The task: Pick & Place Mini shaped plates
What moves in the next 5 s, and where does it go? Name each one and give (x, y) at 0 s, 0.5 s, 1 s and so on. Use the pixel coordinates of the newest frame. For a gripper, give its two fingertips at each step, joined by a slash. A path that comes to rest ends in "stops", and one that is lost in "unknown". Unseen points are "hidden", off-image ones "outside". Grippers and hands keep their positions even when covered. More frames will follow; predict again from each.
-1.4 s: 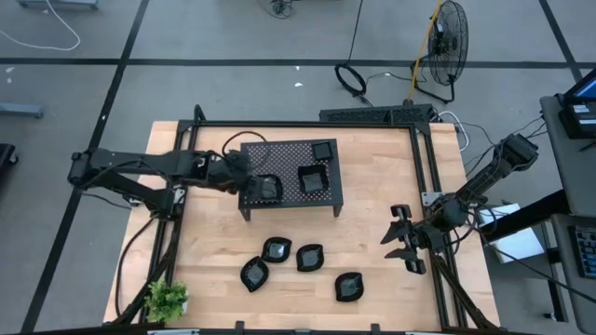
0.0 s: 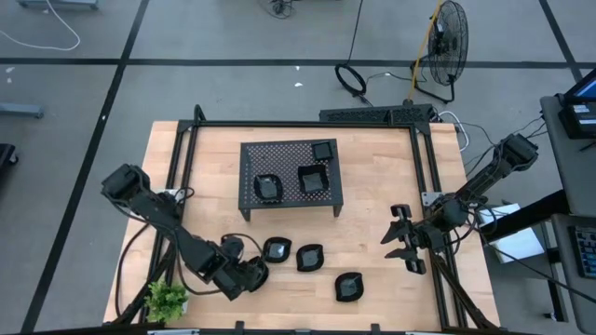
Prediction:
black leaf-shaped mini plate: (254, 274) (255, 273) (256, 273) (257, 273) (266, 216) (270, 182) (268, 184) stops
robot's left gripper: (236, 265)/(247, 270) (236, 264)/(247, 269) (240, 269)/(246, 271) (246, 268)/(246, 268) (258, 214)/(259, 214) (262, 184)/(263, 184) (261, 187)/(261, 187) (259, 188)/(261, 188) (253, 187)/(261, 187) (280, 233)/(283, 242) (274, 247)/(280, 254)

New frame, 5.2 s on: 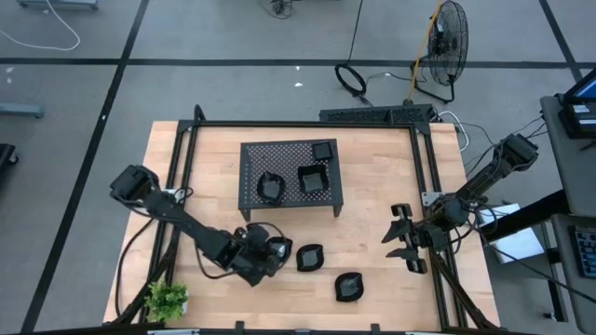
black leaf-shaped mini plate: (277, 249) (279, 250) (281, 251) (283, 252) (285, 253) (286, 253) (288, 255) (283, 235) (267, 181) (270, 182) (272, 187)
robot's left gripper: (270, 244)/(277, 250) (268, 237)/(276, 245) (272, 241)/(278, 249) (276, 239)/(279, 246) (283, 236)/(286, 243) (282, 237)/(285, 244) (283, 247)/(283, 248) (283, 228)/(284, 228) (258, 179)/(258, 179) (257, 175)/(261, 175) (253, 168)/(261, 169)

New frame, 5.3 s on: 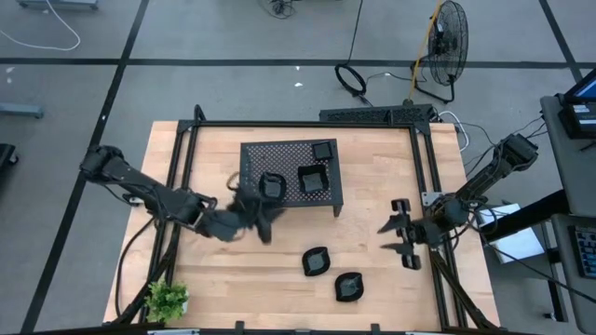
black leaf-shaped mini plate: (316, 262) (316, 262) (316, 262) (314, 262) (313, 264) (318, 265) (299, 234) (273, 193) (271, 177) (271, 180) (273, 183)
robot's left gripper: (281, 201)/(286, 207) (305, 254)/(309, 261) (302, 253)/(307, 257) (302, 254)/(306, 258) (301, 253)/(306, 256) (307, 255)/(307, 255) (297, 230)/(297, 230) (257, 190)/(257, 190) (258, 175)/(259, 175) (258, 178)/(261, 178) (256, 182)/(265, 183)
robot's right gripper: (381, 248)/(379, 235) (375, 233)/(374, 221) stops

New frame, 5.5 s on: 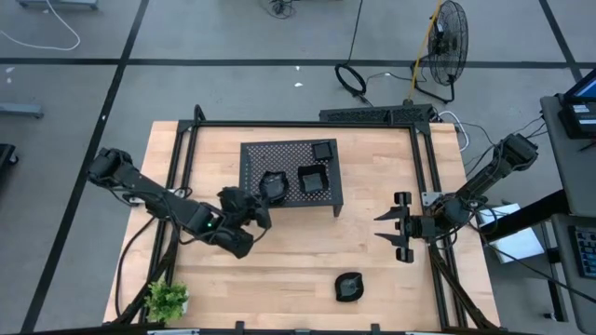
black leaf-shaped mini plate: (349, 287) (349, 287) (349, 287) (349, 287) (349, 288) (349, 289) (341, 297) (325, 257) (313, 219) (312, 211) (308, 212)
robot's left gripper: (262, 194)/(272, 198) (276, 200)/(283, 204) (313, 250)/(314, 261) (282, 224)/(285, 238) (279, 226)/(283, 239) (279, 227)/(283, 239) (279, 227)/(283, 239) (280, 229)/(284, 242) (301, 222)/(307, 235) (304, 210)/(310, 223) (305, 206)/(307, 210)
robot's right gripper: (375, 233)/(375, 220) (375, 233)/(375, 220) (375, 233)/(375, 221) (358, 264)/(356, 253) (348, 280)/(346, 269) (351, 281)/(349, 273) (347, 282)/(347, 282) (326, 246)/(326, 246) (328, 209)/(328, 209) stops

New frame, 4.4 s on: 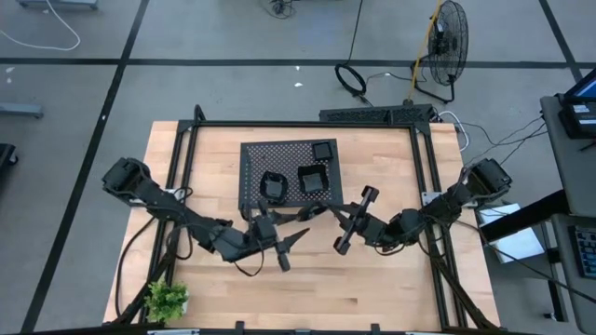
black leaf-shaped mini plate: (312, 211) (310, 211) (301, 215) (275, 192) (270, 185) stops
robot's left gripper: (304, 213)/(310, 227) (304, 204)/(309, 212) (294, 207)/(294, 208) (265, 193)/(265, 193) (263, 180)/(263, 180) (261, 179)/(266, 182) (249, 181)/(252, 191) (221, 164)/(223, 177) (224, 184)/(222, 198) stops
robot's right gripper: (328, 204)/(328, 204) (327, 205)/(327, 205) (324, 227)/(326, 223) (325, 257)/(326, 247) (325, 255)/(326, 246) (325, 255)/(326, 246) (338, 262)/(338, 252) (373, 252)/(372, 242) (384, 234)/(382, 225) (394, 237)/(391, 228) (383, 216)/(381, 208)

